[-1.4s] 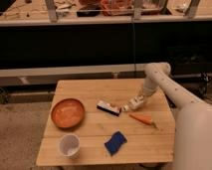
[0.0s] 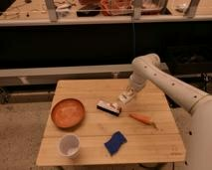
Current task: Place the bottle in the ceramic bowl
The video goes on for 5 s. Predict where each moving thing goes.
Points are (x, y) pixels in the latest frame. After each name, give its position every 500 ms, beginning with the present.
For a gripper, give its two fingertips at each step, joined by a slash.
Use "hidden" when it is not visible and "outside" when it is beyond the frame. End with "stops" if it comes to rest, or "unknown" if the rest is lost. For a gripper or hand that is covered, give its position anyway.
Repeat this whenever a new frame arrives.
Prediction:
clear plastic bottle with white cap: (125, 98) (119, 97) (113, 97) (107, 96) (100, 96) (91, 95) (87, 95) (81, 96) (75, 100) (73, 102) (73, 105)
robot's right gripper: (131, 96)/(130, 95) (126, 94)/(124, 93) (119, 93)/(117, 92) (110, 92)/(108, 91) (107, 91)/(106, 90) (99, 90)/(97, 89) (92, 89)/(90, 89) (87, 90)/(85, 89) (83, 92)/(82, 92) (80, 95)/(78, 94) (77, 98)/(76, 97)

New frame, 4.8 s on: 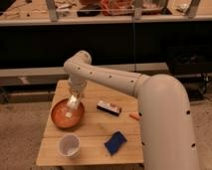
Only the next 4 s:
clear plastic bottle with white cap: (73, 104) (72, 106) (72, 107) (72, 109) (71, 110) (71, 110) (71, 111) (70, 111) (69, 112)
robot's right gripper: (77, 97)/(76, 96) (76, 99)/(74, 98) (75, 100)/(73, 100) (74, 101)/(73, 101) (73, 102)/(72, 102) (74, 103)/(70, 102) (76, 103)/(67, 103) (80, 104)/(62, 103) (81, 104)/(59, 103)

